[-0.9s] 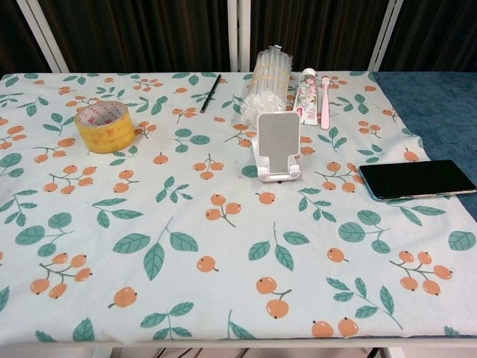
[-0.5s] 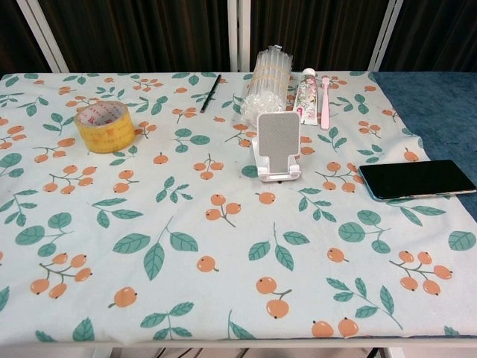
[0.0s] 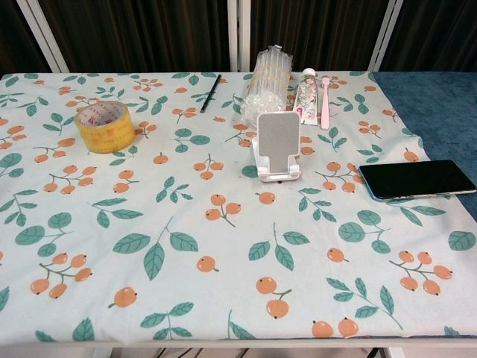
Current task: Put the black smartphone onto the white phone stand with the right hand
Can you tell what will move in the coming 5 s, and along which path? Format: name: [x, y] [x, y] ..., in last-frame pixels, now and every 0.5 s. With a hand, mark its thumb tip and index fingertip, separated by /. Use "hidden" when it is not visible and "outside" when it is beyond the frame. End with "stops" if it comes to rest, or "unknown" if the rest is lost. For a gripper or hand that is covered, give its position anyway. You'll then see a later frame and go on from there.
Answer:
black smartphone: [415, 180] [415, 180] [415, 180] [415, 180] [414, 178] [417, 173] [419, 167] [409, 139] [374, 56] [326, 53] [306, 79]
right robot hand: outside [453, 196]/[410, 136] [441, 202]/[404, 138] [435, 200]/[400, 137] [433, 197]/[399, 134] [434, 193]/[404, 142] [435, 187]/[407, 146] [428, 158]/[396, 118] [405, 67]/[357, 34] [353, 33]/[301, 0] [331, 52]/[255, 19]

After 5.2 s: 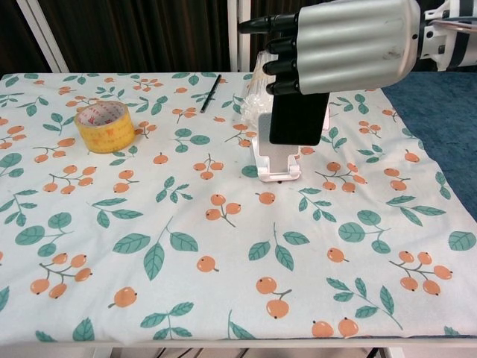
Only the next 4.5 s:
black smartphone: [302, 87] [289, 105] [284, 117] [283, 120] [288, 119] [284, 117] stops
right robot hand: [326, 61]/[238, 28] [313, 84]/[222, 58] [308, 98]/[216, 75] [306, 102]/[215, 80] [312, 101]/[221, 79] [312, 99]/[223, 77] [319, 95]/[228, 72] [357, 73]/[281, 39] [403, 46]/[350, 0] outside

